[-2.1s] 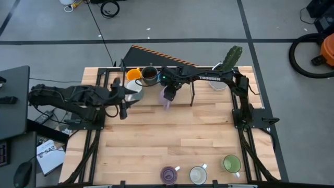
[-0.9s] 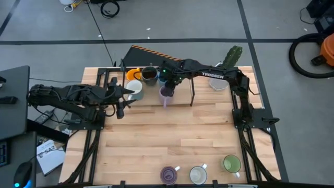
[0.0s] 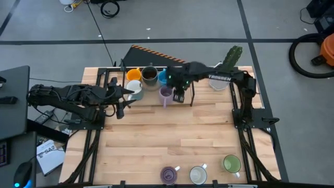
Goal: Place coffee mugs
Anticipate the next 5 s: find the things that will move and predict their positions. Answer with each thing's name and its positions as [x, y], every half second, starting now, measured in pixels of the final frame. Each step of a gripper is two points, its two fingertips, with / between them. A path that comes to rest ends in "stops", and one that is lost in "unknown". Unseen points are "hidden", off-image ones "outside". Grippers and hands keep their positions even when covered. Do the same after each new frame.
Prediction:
lilac mug: [166, 95] [165, 95] [158, 94] [154, 94] [153, 95] stops
robot's left gripper: [135, 93]/[137, 100] [135, 94]/[137, 101] [135, 94]/[137, 101] [135, 94]/[137, 101] [135, 94]/[137, 101] [135, 94]/[137, 101] [135, 94]/[136, 101] [135, 94]/[137, 101] [135, 94]/[136, 101] [135, 94]/[137, 101] [142, 93]/[143, 101]
robot's right gripper: [176, 94]/[177, 90] [172, 99]/[173, 93] [164, 99]/[166, 93] [159, 97]/[160, 91] [158, 96]/[159, 90] [161, 97]/[162, 92] [161, 98]/[163, 92] [158, 96]/[159, 90] [162, 103]/[164, 97] [175, 132]/[176, 125] [194, 148]/[196, 141]

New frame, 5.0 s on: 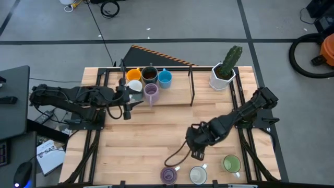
green mug with white handle: [231, 164] [231, 164] [231, 164] [221, 155] [209, 143] [186, 127] [172, 114] [169, 102] [169, 100] [169, 98] [168, 97]
robot's left gripper: [142, 93]/[143, 101] [145, 94]/[146, 101] [145, 94]/[146, 102] [145, 95]/[145, 102] [144, 99]/[144, 106] [143, 100]/[143, 107] [142, 99]/[143, 105] [141, 102]/[142, 109] stops
robot's right gripper: [194, 148]/[196, 141] [222, 154]/[224, 147] [230, 161]/[231, 154] [224, 152]/[225, 150] [211, 135]/[212, 134] [189, 117]/[189, 116] [174, 105]/[174, 104] [170, 93]/[170, 92] [169, 90]/[169, 89] stops

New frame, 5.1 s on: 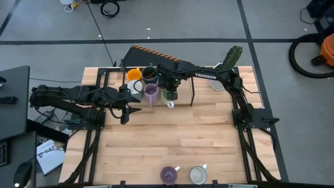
robot's left gripper: [141, 102]/[142, 109] [141, 102]/[142, 109] [141, 102]/[142, 109] [141, 102]/[142, 109] [141, 102]/[141, 109] [141, 103]/[141, 109] [140, 105]/[140, 111] [140, 107]/[140, 114] [139, 107]/[139, 114] [138, 106]/[139, 112] [138, 88]/[139, 95]
robot's right gripper: [168, 90]/[168, 89] [168, 89]/[168, 88] [169, 89]/[170, 88] [168, 89]/[168, 86] [167, 89]/[168, 85] [167, 85]/[168, 80] [176, 91]/[177, 87] [174, 87]/[175, 82] [174, 90]/[175, 85] [175, 113]/[175, 108] [179, 120]/[179, 115]

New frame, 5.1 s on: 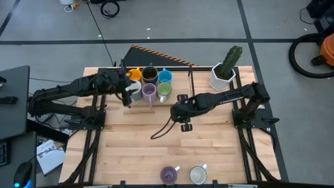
white mug with dark rim: [198, 174] [198, 174] [198, 174] [198, 174] hidden [198, 174] [198, 174] [198, 174] hidden [198, 167] [195, 154]
robot's left gripper: [137, 84]/[139, 90] [139, 80]/[141, 86] [141, 84]/[142, 90] [141, 89]/[142, 95] [141, 89]/[142, 95] [140, 90]/[141, 97] stops
robot's right gripper: [178, 118]/[178, 113] [177, 119]/[176, 113] [183, 138]/[182, 132] [189, 158]/[190, 153] [190, 180]/[190, 174] [195, 186]/[196, 181] [196, 184]/[198, 179] [197, 187]/[198, 182] [197, 186]/[198, 181] [198, 179]/[198, 177] [199, 164]/[199, 162]

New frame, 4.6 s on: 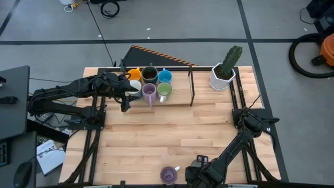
white mug with dark rim: [198, 167] [194, 150] [184, 138] [176, 128] hidden hidden hidden hidden hidden [180, 82] [180, 82]
robot's left gripper: [139, 91]/[140, 97] [138, 92]/[139, 98] [138, 92]/[139, 98] [138, 88]/[139, 94] [138, 87]/[139, 94] [138, 87]/[140, 93] [137, 84]/[139, 90] [137, 84]/[139, 90] [136, 84]/[138, 90] [136, 79]/[138, 86] [136, 79]/[138, 85]
robot's right gripper: [198, 178]/[198, 177] [197, 161]/[197, 160] [187, 147]/[186, 146] [181, 133]/[180, 132] [181, 130]/[181, 129] [182, 123]/[181, 122] [182, 111]/[181, 110] [184, 102]/[183, 101] [184, 89]/[183, 88] [184, 85]/[184, 84] [185, 84]/[184, 83]

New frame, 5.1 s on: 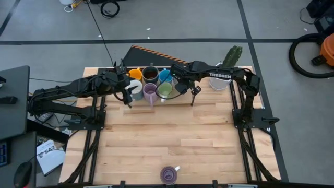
white mug with dark rim: [180, 82] [180, 81] [181, 80] [181, 80] [180, 86] stops
robot's right gripper: [184, 84]/[184, 84] [184, 84]/[183, 83] [184, 84]/[183, 84] [183, 84]/[183, 83] [184, 90]/[184, 89] [185, 95]/[184, 94] [183, 95]/[183, 94] [185, 96]/[184, 94] [184, 97]/[182, 91] [181, 98]/[181, 92] [181, 94]/[182, 88]

